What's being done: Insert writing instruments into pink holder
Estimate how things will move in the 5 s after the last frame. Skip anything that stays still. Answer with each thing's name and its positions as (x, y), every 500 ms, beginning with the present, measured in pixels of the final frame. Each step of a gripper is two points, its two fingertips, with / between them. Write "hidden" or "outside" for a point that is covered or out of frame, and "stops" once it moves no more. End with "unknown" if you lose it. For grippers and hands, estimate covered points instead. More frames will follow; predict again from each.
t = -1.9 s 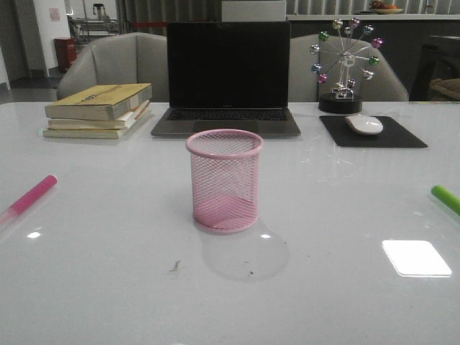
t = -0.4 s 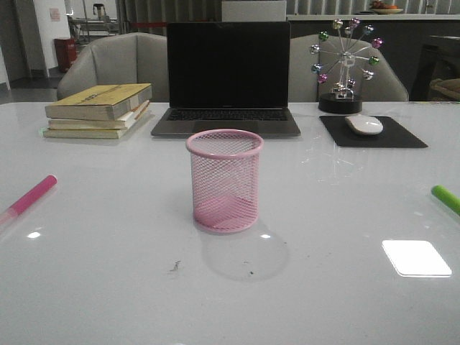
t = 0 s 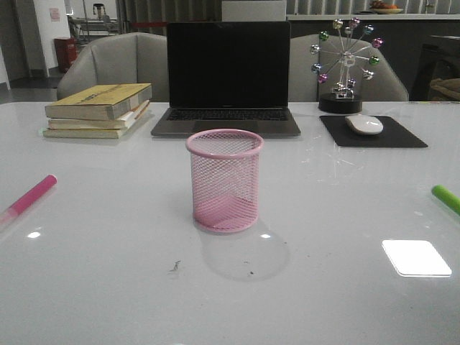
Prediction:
green highlighter pen: (450, 201) (450, 201) (450, 201) (450, 201) (450, 201) (454, 200) (450, 146) (392, 123) (321, 141) (250, 158) (224, 165)
robot's right gripper: outside outside outside outside (443, 212)/outside (445, 213)/outside (442, 152)/outside outside (222, 30)/(246, 30) (208, 110)/(239, 106) (259, 36)/(300, 36)

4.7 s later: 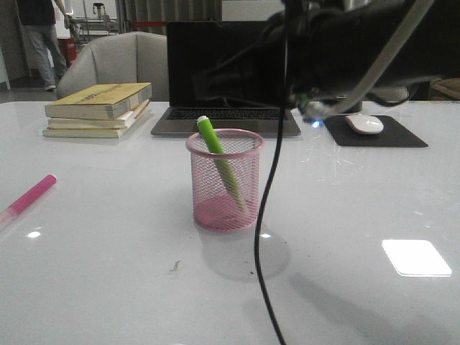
pink highlighter pen: (26, 201) (26, 201) (26, 201) (26, 201) (26, 201) (26, 201) (26, 201) (24, 199) (35, 173) (114, 95) (202, 65)
robot's left gripper: outside outside outside outside outside/(36, 160) (28, 181)/(67, 182) (29, 185)/(69, 186) (38, 188)/(56, 189) (38, 149)/(52, 150) (73, 28)/(89, 28) (220, 14)/(240, 11)
robot's right gripper: (212, 92)/(248, 89) (331, 25)/(373, 26) outside outside stops

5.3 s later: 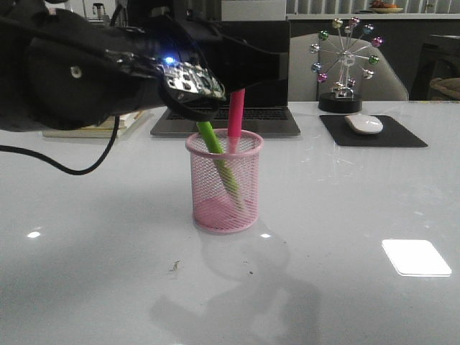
pink highlighter pen: (236, 113) (232, 170) stops
robot's left gripper: (243, 68)/(261, 67) (237, 53)/(276, 56) outside outside outside outside outside outside outside outside outside

